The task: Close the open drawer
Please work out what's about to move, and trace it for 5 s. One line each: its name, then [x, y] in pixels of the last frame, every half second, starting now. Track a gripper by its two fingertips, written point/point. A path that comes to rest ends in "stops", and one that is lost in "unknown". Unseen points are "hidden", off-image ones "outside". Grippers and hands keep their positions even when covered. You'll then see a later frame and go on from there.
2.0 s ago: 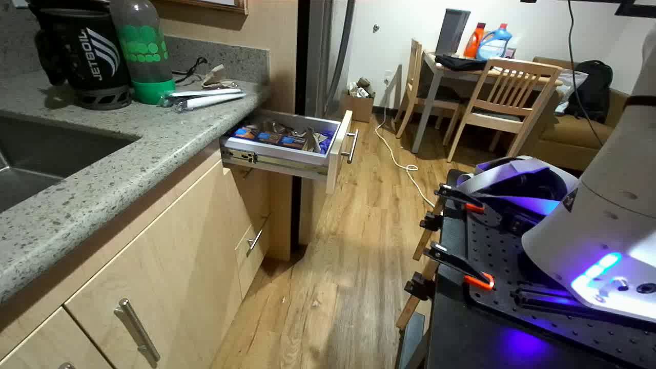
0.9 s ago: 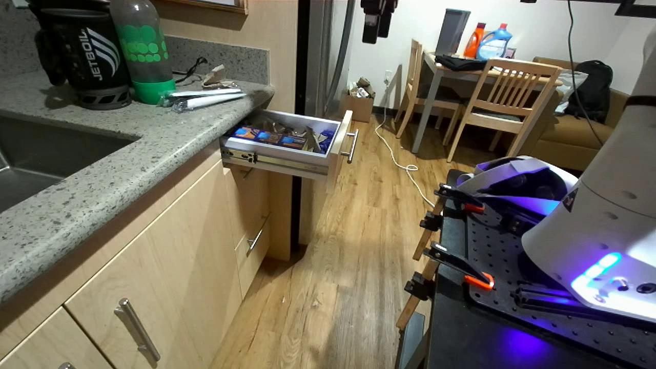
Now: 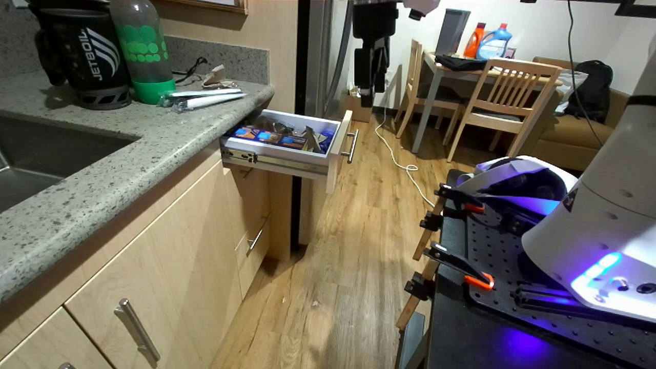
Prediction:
light wooden drawer with metal handle: [288, 146] [288, 146] [288, 146] [288, 146] [288, 146] [288, 146] [287, 146] [282, 145] [277, 144] [272, 143] [271, 142]
gripper: [377, 92]/[366, 106] [376, 116]/[364, 130] [370, 126]/[358, 141] [360, 136]/[355, 143] [354, 141]/[353, 142] [352, 146]/[352, 147] [346, 146]/[346, 147] [341, 146]/[341, 146] [331, 140]/[331, 140] [320, 134]/[319, 135] [322, 138]/[322, 138]

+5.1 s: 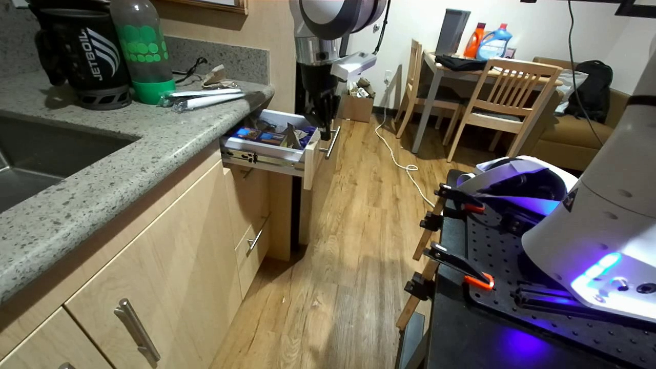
light wooden drawer with metal handle: [271, 142] [271, 142] [271, 142] [267, 142] [257, 140] [250, 138] [249, 138] [249, 138] [249, 138] [249, 138] [244, 137]
gripper: [325, 139]/[325, 139] [332, 142]/[332, 143] [330, 144]/[330, 144] [322, 143]/[322, 143] [305, 136]/[305, 136] [281, 115]/[281, 115] [286, 107]/[286, 107] [291, 106]/[291, 106] [298, 123]/[297, 124] [300, 139]/[300, 140] [290, 141]/[289, 142]

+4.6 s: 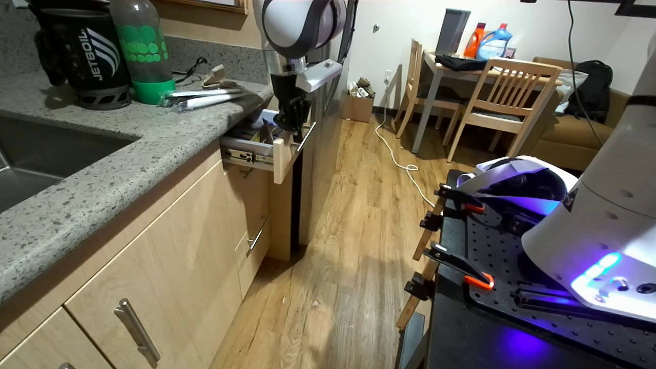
light wooden drawer with metal handle: [249, 138] [242, 137] [236, 136] [232, 135] [227, 134] stops
gripper: [298, 141]/[298, 141] [288, 141]/[287, 141] [281, 137]/[280, 138] [275, 135]/[274, 135] [267, 132]/[266, 132] [261, 130]/[261, 130] [261, 130]/[260, 130] [261, 130]/[260, 130] [260, 125]/[259, 125] [277, 120]/[277, 120] [309, 108]/[299, 116]

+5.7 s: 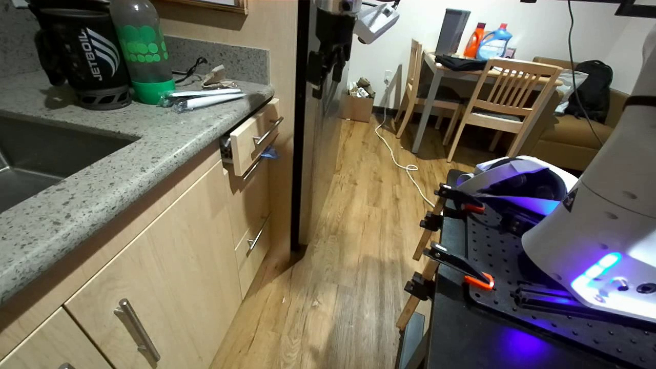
gripper: [334, 81]/[317, 96] [334, 81]/[317, 97] [320, 91]/[306, 107] [300, 109]/[294, 115] [289, 114]/[289, 115] [284, 122]/[284, 123] [276, 122]/[276, 122] [272, 122]/[272, 122] [266, 119]/[265, 119] stops

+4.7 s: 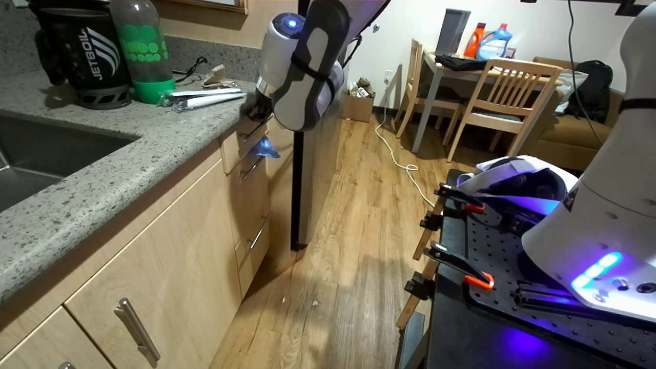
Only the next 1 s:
gripper: [262, 120]/[261, 120] [262, 122]/[262, 122] [277, 125]/[272, 129]

